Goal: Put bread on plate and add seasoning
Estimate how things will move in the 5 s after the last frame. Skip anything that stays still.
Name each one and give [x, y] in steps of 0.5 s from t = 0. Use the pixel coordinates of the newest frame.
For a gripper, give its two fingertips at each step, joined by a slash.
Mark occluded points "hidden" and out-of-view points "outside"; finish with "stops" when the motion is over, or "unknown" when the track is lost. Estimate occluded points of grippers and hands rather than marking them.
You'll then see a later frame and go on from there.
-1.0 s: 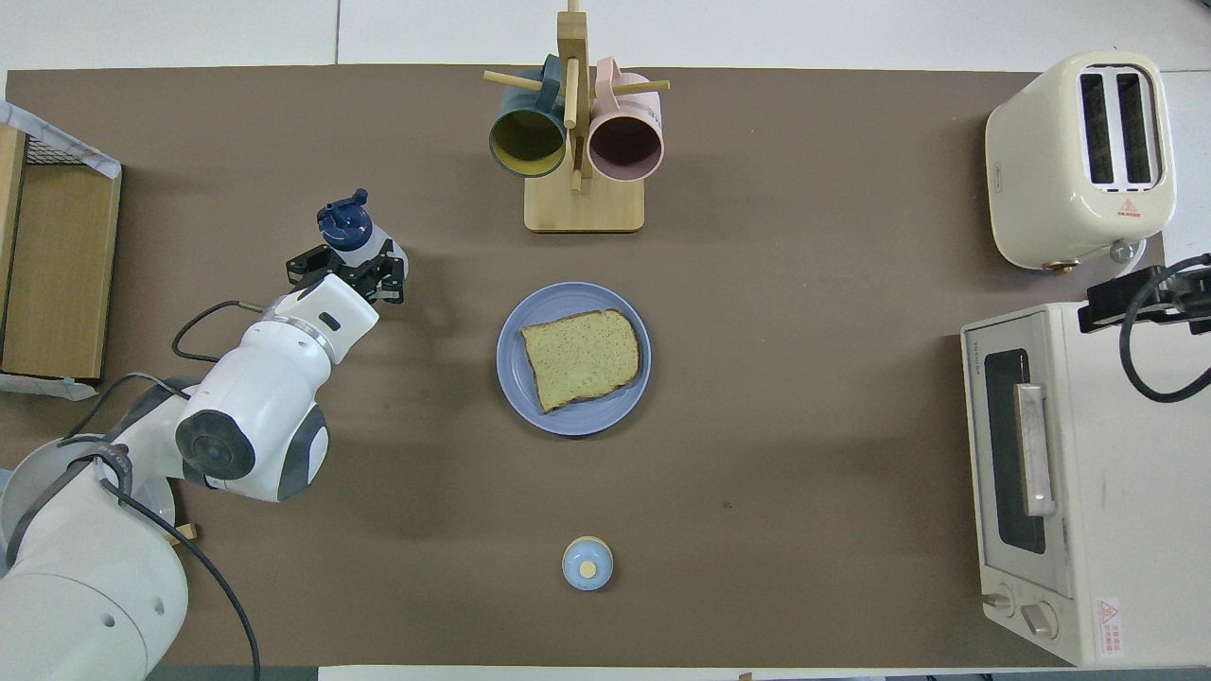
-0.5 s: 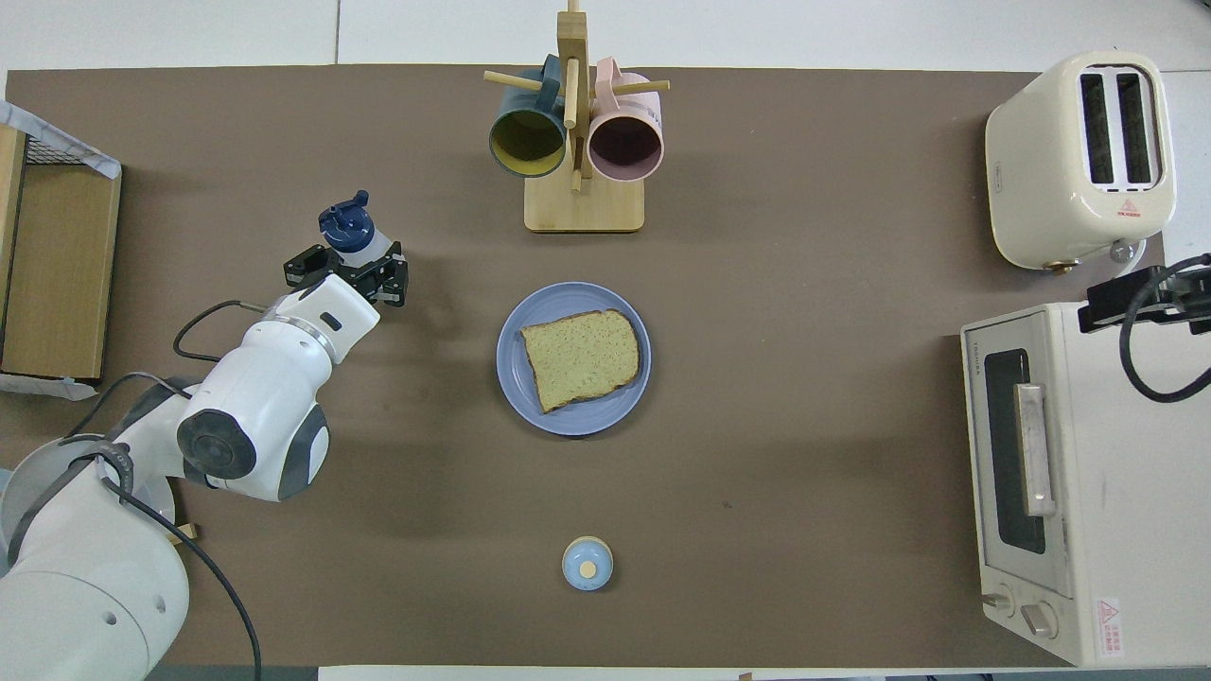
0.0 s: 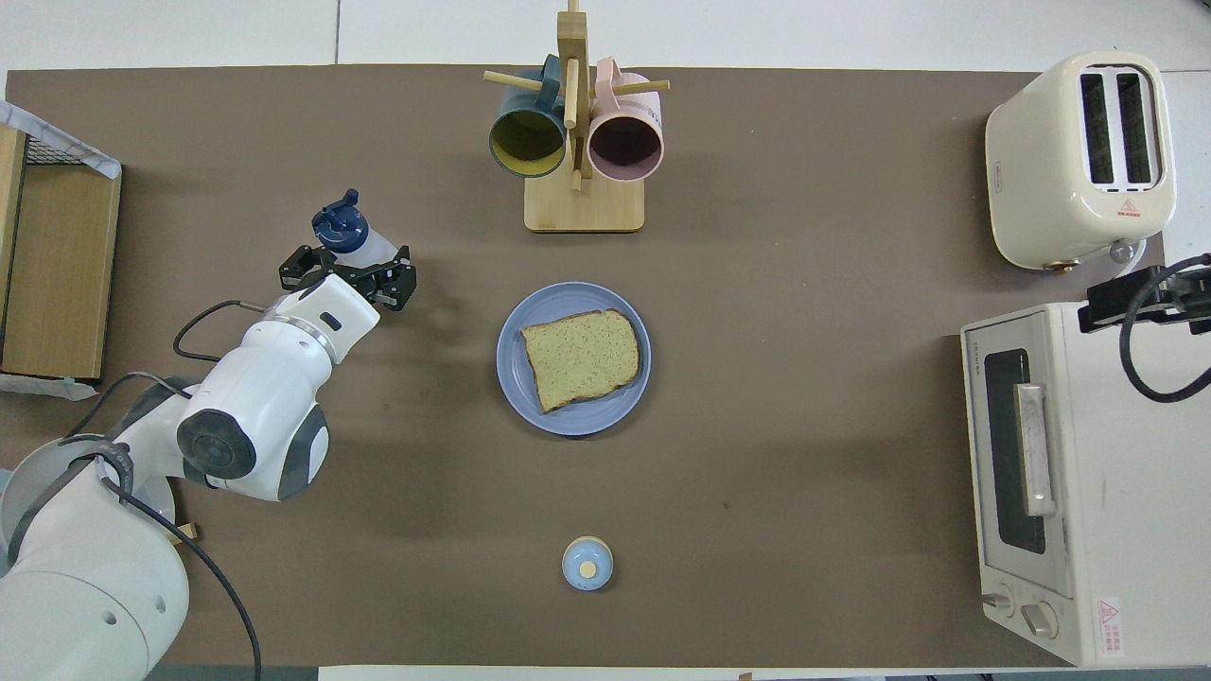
robot's left gripper: [401, 248]/[340, 237] [403, 252]/[337, 240] [393, 280]/[326, 268] [420, 332]/[353, 315] [515, 364]/[451, 343] [522, 332]/[455, 315] [492, 281]/[415, 270] [400, 248]/[310, 242] [234, 262]/[135, 253] [105, 309]/[1, 300] [122, 312]/[15, 304]

